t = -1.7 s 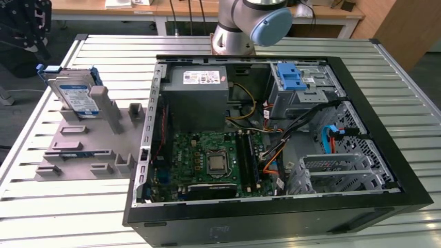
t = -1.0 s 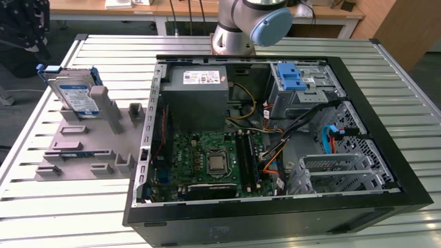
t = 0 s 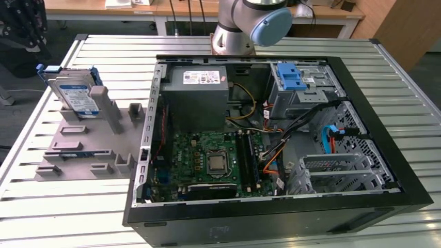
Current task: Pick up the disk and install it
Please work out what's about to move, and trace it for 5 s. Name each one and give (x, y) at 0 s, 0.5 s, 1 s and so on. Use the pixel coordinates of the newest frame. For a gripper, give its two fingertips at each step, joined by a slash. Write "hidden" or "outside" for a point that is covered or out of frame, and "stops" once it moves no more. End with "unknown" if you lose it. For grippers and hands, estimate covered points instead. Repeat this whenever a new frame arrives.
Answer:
gripper: (47, 60)/(47, 60) (48, 59)/(47, 61) (50, 56)/(44, 64) (50, 56)/(44, 64) (50, 56)/(44, 64) (50, 56)/(44, 64) (50, 56)/(44, 64) (50, 57)/(45, 65) (53, 58)/(45, 69) (56, 58)/(46, 74) (58, 61)/(48, 76)

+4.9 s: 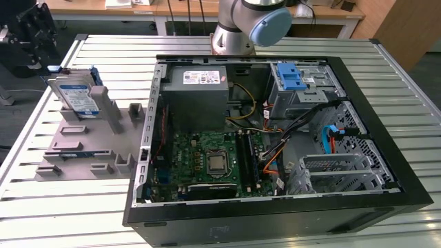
gripper: (57, 60)/(48, 76) (59, 63)/(49, 78) (59, 63)/(50, 78) (59, 64)/(50, 80) (61, 67)/(51, 82) (62, 69)/(53, 84) (64, 72)/(55, 87) (65, 76)/(57, 88) stops

